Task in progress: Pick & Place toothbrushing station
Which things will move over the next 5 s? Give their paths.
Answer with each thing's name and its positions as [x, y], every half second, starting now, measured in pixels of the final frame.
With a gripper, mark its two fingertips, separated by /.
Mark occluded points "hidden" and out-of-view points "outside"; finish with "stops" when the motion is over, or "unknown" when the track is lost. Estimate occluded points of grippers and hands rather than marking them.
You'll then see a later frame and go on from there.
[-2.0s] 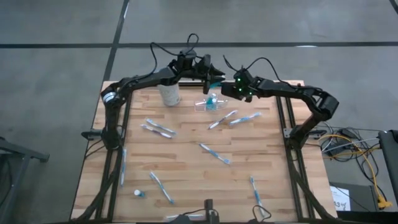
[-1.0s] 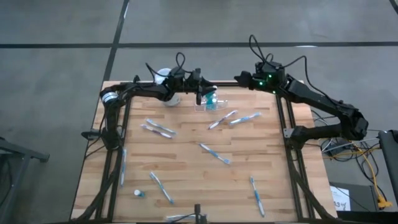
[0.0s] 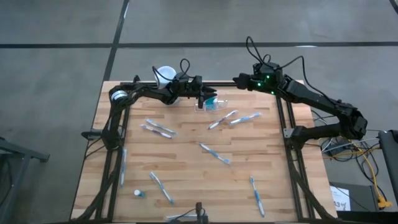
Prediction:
robot's left gripper: [216, 91]/[216, 93] [214, 95]/[215, 97] [211, 97]/[211, 100] [216, 89]/[217, 91] [212, 87]/[212, 90] [192, 97]/[193, 100] [191, 108]/[193, 113] [183, 128]/[185, 132] [182, 138]/[182, 145] [172, 145]/[173, 154] [159, 157]/[158, 165]

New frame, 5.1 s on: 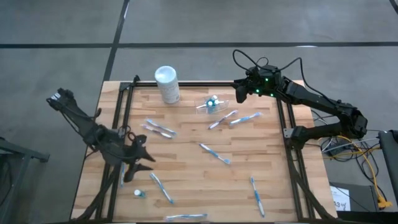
robot's left gripper: [155, 162]/[153, 170] [146, 175]/[141, 181] [140, 182]/[134, 188] [139, 184]/[132, 189] [137, 186]/[131, 191] [139, 187]/[133, 192] [141, 190]/[135, 195] stops

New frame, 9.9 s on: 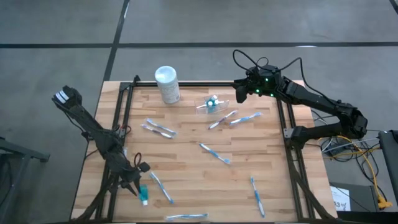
robot's left gripper: [139, 195]/[136, 197] [138, 190]/[135, 192] [140, 192]/[137, 194] [143, 196]/[136, 204] [146, 201]/[137, 208] [149, 197]/[141, 204] [149, 197]/[141, 204] [147, 200]/[143, 204] [148, 201]/[144, 204] [155, 196]/[152, 200] [166, 186]/[163, 191]

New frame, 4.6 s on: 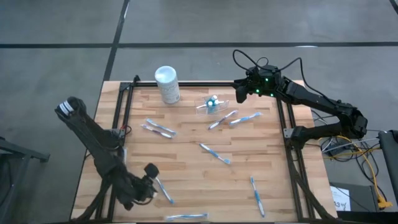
teal toothpaste tube: hidden hidden hidden [201, 141] [206, 116] [208, 102] [211, 97] [210, 96] [210, 98] [210, 100] [207, 103]
robot's left gripper: [157, 193]/[154, 197] [170, 183]/[168, 188] [193, 157]/[191, 162] [208, 137]/[207, 141] [210, 106]/[210, 111] [214, 96]/[214, 99] [215, 89]/[216, 92] [213, 87]/[215, 90] [212, 89]/[214, 92] [212, 91]/[214, 94] [212, 92]/[214, 96]

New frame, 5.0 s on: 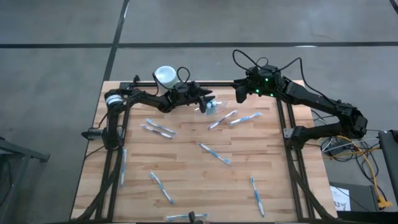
robot's left gripper: [212, 92]/[214, 96] [213, 92]/[215, 97] [209, 96]/[210, 102] [204, 103]/[205, 109] [203, 104]/[203, 110] [203, 98]/[204, 104] [198, 103]/[199, 109] [195, 105]/[196, 111] [198, 106]/[199, 111] stops

